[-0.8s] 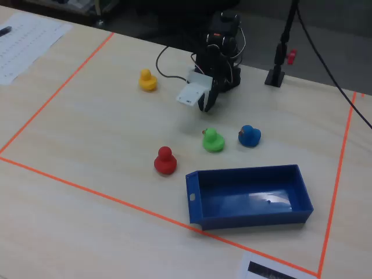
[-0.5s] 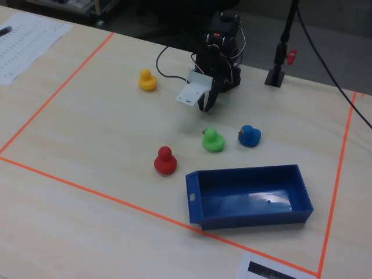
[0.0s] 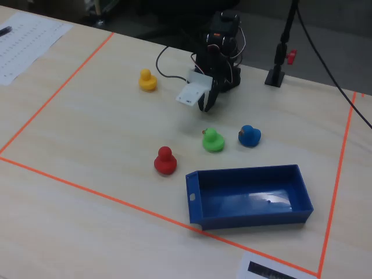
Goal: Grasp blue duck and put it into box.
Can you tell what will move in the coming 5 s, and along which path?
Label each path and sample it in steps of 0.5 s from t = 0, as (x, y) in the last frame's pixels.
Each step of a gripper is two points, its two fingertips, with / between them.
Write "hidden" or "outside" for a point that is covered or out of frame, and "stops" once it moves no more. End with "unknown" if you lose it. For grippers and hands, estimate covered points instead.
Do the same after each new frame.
blue rubber duck: (249, 136) (249, 136) (249, 136) (249, 136) (249, 136) (249, 136) (249, 136) (249, 136) (242, 131) (239, 126) (257, 171)
gripper: (203, 111)/(204, 111) (203, 111)/(204, 111) (203, 111)/(204, 111) (203, 111)/(204, 111) (205, 96)/(213, 99) (237, 101)/(255, 106) (242, 122)/(262, 128) (243, 129)/(262, 135) (240, 133)/(245, 135) (232, 121)/(235, 123) (252, 167)/(256, 168)

